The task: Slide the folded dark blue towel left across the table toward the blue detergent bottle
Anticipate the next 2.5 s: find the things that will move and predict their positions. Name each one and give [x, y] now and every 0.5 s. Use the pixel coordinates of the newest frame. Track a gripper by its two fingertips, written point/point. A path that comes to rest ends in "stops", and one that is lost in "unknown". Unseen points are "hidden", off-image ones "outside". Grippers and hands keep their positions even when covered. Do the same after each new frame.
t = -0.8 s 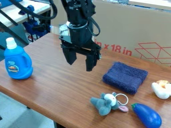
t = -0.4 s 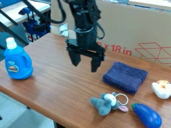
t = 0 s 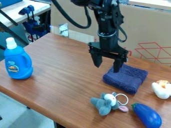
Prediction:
folded dark blue towel: [126, 77] [126, 77] [126, 77] [106, 75] [90, 70] [86, 68]
black robot gripper: [98, 67]/[116, 72] [108, 75]/[126, 81] [111, 77]/[128, 84] [91, 79]/[109, 85] [76, 74]/[92, 79] [71, 71]/[86, 76]

